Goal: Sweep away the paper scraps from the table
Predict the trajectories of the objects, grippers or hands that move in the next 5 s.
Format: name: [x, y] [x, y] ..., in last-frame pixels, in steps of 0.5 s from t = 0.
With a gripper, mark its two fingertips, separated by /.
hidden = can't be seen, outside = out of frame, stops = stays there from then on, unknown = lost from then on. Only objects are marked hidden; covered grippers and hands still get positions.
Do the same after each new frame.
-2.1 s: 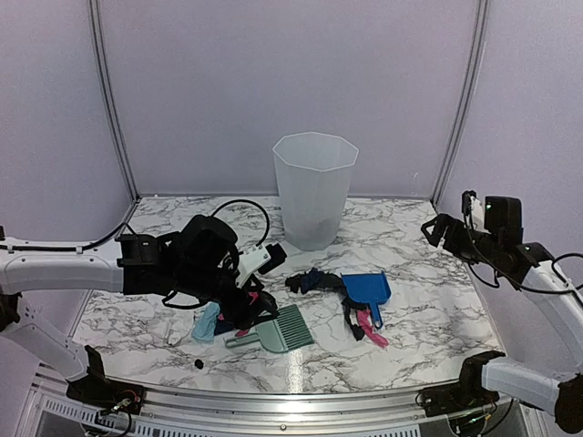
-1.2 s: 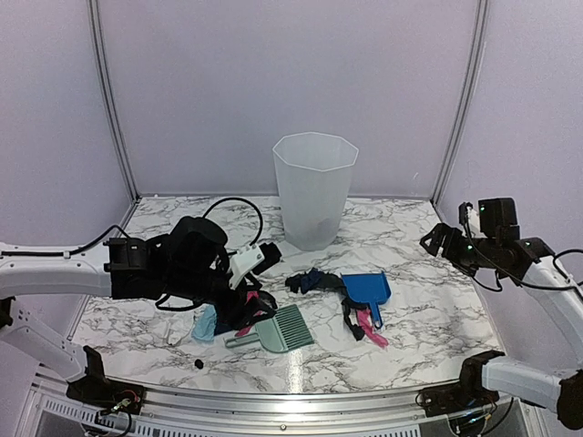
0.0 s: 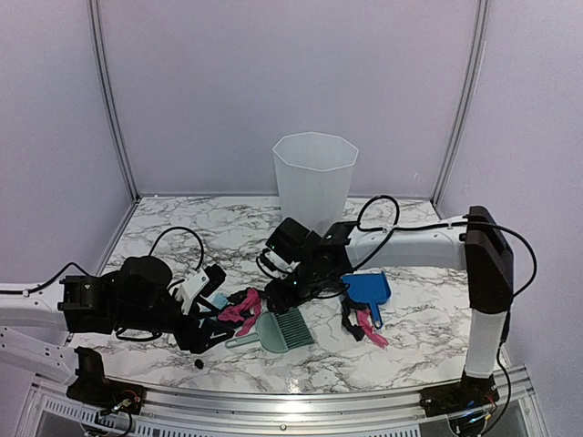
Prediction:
green hand brush: [280, 330] [277, 334] [296, 343] [302, 347] [302, 347] [302, 347] [303, 346] [303, 341] [303, 324] [323, 290] [344, 277]
robot's left gripper: [218, 313]/[233, 334] [211, 316]/[225, 335] [214, 329]/[226, 351] [229, 343]/[240, 370] [246, 342]/[253, 368] [253, 339]/[257, 357] [257, 346]/[260, 359] [261, 349]/[262, 355] [254, 336]/[256, 342] [273, 302]/[276, 310] [293, 292]/[296, 299]
robot's right gripper: [270, 308]/[288, 300] [279, 343]/[290, 337] [306, 355]/[314, 350] [305, 333]/[313, 328] [330, 315]/[338, 310] [330, 309]/[339, 304] [329, 311]/[338, 306] [331, 308]/[340, 303] [337, 284]/[359, 280] [348, 265]/[361, 274] [355, 268]/[356, 281]

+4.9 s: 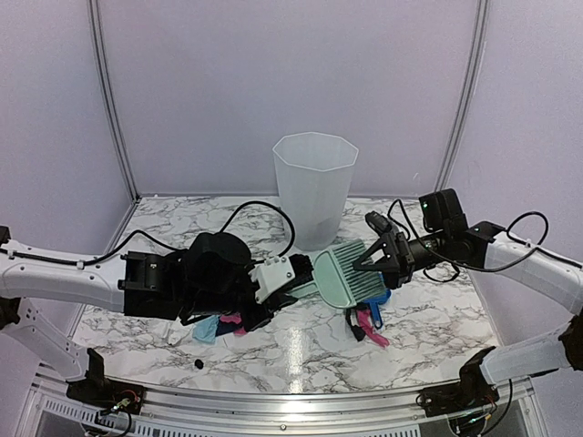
green hand brush: [343, 277] [354, 276] [357, 276] [358, 266] [358, 205] [359, 164] [345, 175] [342, 184] [342, 188] [314, 205] [260, 223]
light blue paper scrap: [211, 320] [211, 320] [211, 320] [211, 320] [211, 320] [211, 320] [227, 321] [264, 343] [267, 344] stops
robot's left gripper: [291, 292]/[294, 299] [302, 290]/[305, 298] [305, 290]/[308, 298] [293, 264]/[313, 308] [229, 189]/[272, 211] [241, 163]/[260, 149] [296, 195]/[306, 184] [300, 189]/[306, 181] [303, 185]/[304, 185] [281, 207]/[281, 206] [234, 225]/[235, 224]
robot's right gripper: [354, 266]/[357, 280] [356, 266]/[354, 277] [356, 273]/[355, 276] [356, 269]/[356, 269] [359, 207]/[359, 207] [365, 160]/[365, 160] [349, 172]/[349, 172] [343, 183]/[343, 183] [344, 186]/[344, 186] [360, 165]/[364, 173] [388, 219]/[408, 217]

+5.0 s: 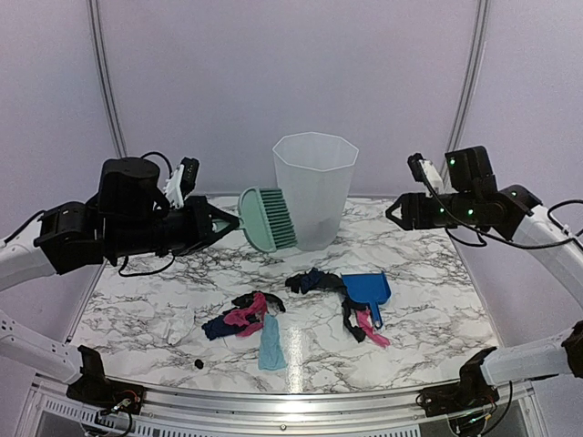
green hand brush: [261, 220] [258, 246] [258, 251] [260, 253] [260, 254] stops
blue dustpan: [368, 292] [368, 292] [368, 292] [368, 292] [369, 292] [369, 291] [369, 291] [367, 290] [370, 277] [374, 261] [374, 278]
light blue paper scrap: [271, 345] [271, 345] [272, 345] [282, 341] [297, 331] [307, 325] stops
large pink paper scrap: [249, 314] [249, 314] [249, 314] [249, 314] [250, 314] [251, 314] [259, 317] [263, 319] stops
black paper strip: [352, 319] [352, 319] [352, 319] [352, 319] [353, 320] [353, 320] [353, 320] [354, 320] [362, 316] [373, 310] [376, 310]
small pink paper scrap: [370, 329] [370, 329] [370, 329] [370, 329] [372, 329] [373, 330] [373, 330] [373, 330] [382, 325] [392, 318] [395, 313]
robot's left gripper: [235, 222]/[236, 222] [241, 247]/[242, 247] [242, 250]/[243, 250] [243, 253]/[244, 252] stops
robot's right gripper: [386, 213]/[405, 212] [389, 293]/[406, 290] [376, 323]/[392, 321] [374, 325]/[385, 324] [381, 321]/[390, 320] [374, 311]/[387, 310] [376, 315]/[385, 314] [374, 314]/[378, 314] [382, 304]/[383, 303] [386, 283]/[387, 282] [391, 305]/[393, 305]

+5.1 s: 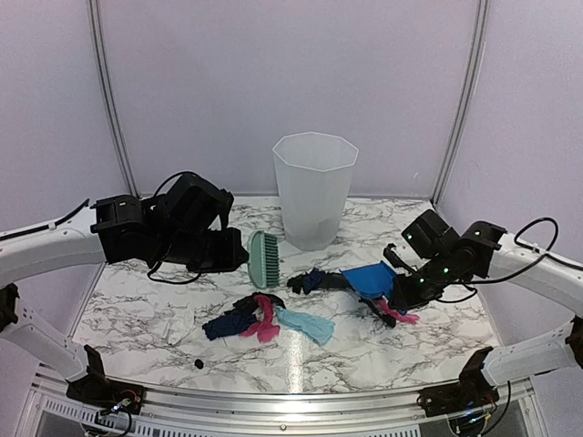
green hand brush: [259, 259] [229, 261] [206, 267] [210, 278] [220, 292] [232, 299] [238, 305] [231, 295] [232, 272] [212, 249] hidden
blue dustpan: [374, 282] [350, 308] [361, 333] [359, 342] [335, 337] [304, 331] [298, 331] [304, 334] stops
large pink paper scrap: [263, 320] [263, 320] [263, 320] [263, 320] [265, 318] [274, 309] [276, 305] [277, 309] [276, 310] [268, 310] [269, 312]
navy paper scrap: [228, 324] [228, 324] [228, 324] [228, 324] [230, 324] [244, 322] [253, 331] [252, 332] [245, 322] [229, 295] [247, 273]
robot's left gripper: [244, 257]/[245, 257] [216, 256]/[217, 256] [197, 263]/[198, 263] [205, 272]/[206, 272] [216, 289]/[217, 289] [231, 293]/[233, 293] [235, 299]/[236, 300] [226, 287]/[228, 287] [231, 269]/[232, 269] [210, 243]/[211, 244] [179, 213]/[181, 213]
robot's right gripper: [390, 305]/[391, 305] [376, 331]/[377, 331] [389, 352]/[390, 351] [387, 357]/[388, 355] [363, 351]/[364, 350] [334, 342]/[334, 341] [328, 341]/[329, 340] [335, 345]/[336, 344] [340, 343]/[341, 342] stops

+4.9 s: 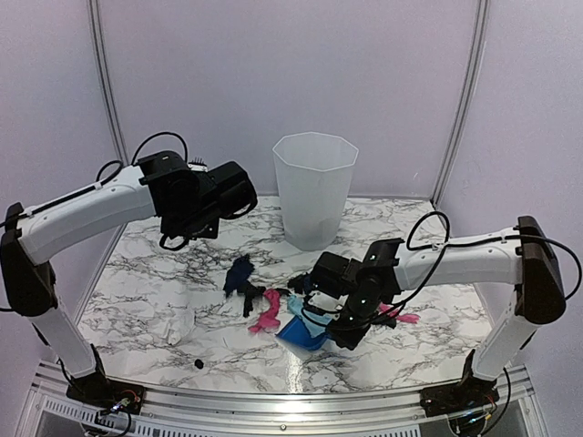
green hand brush: hidden [212, 232] [244, 238] [245, 271] [255, 287] [262, 290] [249, 266] [247, 234] [235, 211] [216, 203] [185, 193]
blue dustpan: [308, 331] [303, 330] [305, 324] [299, 320] [296, 319] [294, 313] [289, 292] [287, 262] [288, 256] [284, 245] [276, 230]
light blue paper scrap: [310, 316] [301, 315] [297, 314] [284, 313] [286, 316] [287, 314] [283, 295] [280, 264] [280, 260] [277, 251] [272, 236]
large pink paper scrap: [268, 311] [271, 312] [273, 310] [268, 307] [270, 310] [271, 307] [267, 285] [265, 254] [267, 249] [263, 238] [256, 225]
navy paper scrap: [238, 274] [277, 270] [277, 270] [278, 271] stops
curved black paper scrap: [252, 295] [265, 303] [263, 302] [260, 304] [264, 309] [267, 307] [261, 283] [259, 253] [258, 248] [253, 241] [247, 228]
robot's left gripper: [188, 219]/[190, 219] [210, 231]/[211, 232] [245, 237]/[246, 237] [234, 269]/[235, 269] [257, 286]/[258, 287] [263, 286]/[264, 286] [246, 261]/[247, 261] [239, 231]/[240, 231] [226, 209]/[227, 209] [210, 200]/[212, 200] [177, 193]/[178, 193]
robot's right gripper: [340, 343]/[341, 342] [336, 341]/[336, 340] [337, 335]/[338, 334] [331, 329]/[331, 328] [324, 332]/[324, 330] [316, 326]/[317, 325] [314, 307]/[315, 306] [308, 277]/[309, 275] [311, 274]/[312, 273] [307, 265]/[308, 264] [301, 253]/[302, 252]

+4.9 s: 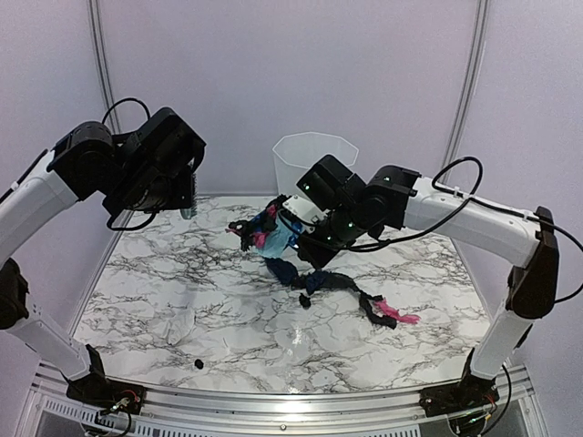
green hand brush: [187, 191] [168, 211] [161, 228] [162, 236] [168, 244] [176, 243] [185, 240] [189, 243] [189, 237] [184, 237] [311, 256]
blue dustpan: [277, 232] [270, 214] [262, 190] [276, 162] [293, 146] [300, 140] [305, 133] [311, 122] [310, 115] [329, 118] [403, 139]
light blue paper scrap: [272, 238] [267, 219] [260, 195] [276, 166] [297, 145] [311, 142] [321, 142] hidden hidden hidden hidden
large pink paper scrap: [257, 227] [250, 208] [244, 186] [261, 157] [283, 136] [298, 130] [311, 126] [326, 129] hidden hidden hidden
navy paper scrap: [282, 269] [282, 268] [282, 268] [282, 267] [282, 267] [286, 266] [291, 264] [291, 264] [319, 267] [332, 268] [332, 268]
curved black paper scrap: [248, 230] [241, 210] [234, 187] [251, 156] [276, 133] [293, 124] [306, 119] hidden hidden hidden hidden
navy and black paper scrap: [324, 281] [324, 281] [324, 281] [324, 281] [324, 281] [324, 281] [324, 281] [324, 281] [353, 278] [366, 278] [366, 278]
black paper strip: [376, 310] [376, 310] [376, 310] [376, 310] [376, 310] [376, 310] [376, 310] [376, 310] [384, 307] stops
small pink paper scrap: [395, 312] [395, 312] [395, 312] [395, 312] [395, 312] [395, 312] [395, 312] [395, 312] [404, 313] stops
robot's left gripper: [178, 190]/[179, 190] [159, 211]/[161, 211] [150, 228]/[151, 228] [152, 237]/[153, 236] [159, 243]/[160, 242] [170, 243]/[171, 243] [177, 237]/[178, 237] [181, 240]/[182, 240] [184, 236]/[185, 236] [164, 235]/[166, 235] [302, 246]/[303, 246]
robot's right gripper: [302, 254]/[303, 254] [295, 239]/[296, 238] [287, 218]/[288, 217] [290, 190]/[291, 189] [310, 171]/[311, 171] [316, 165]/[317, 166] [318, 158]/[318, 159] [322, 146]/[322, 147] [322, 136]/[322, 137] [337, 143]/[337, 144] [406, 161]/[407, 162]

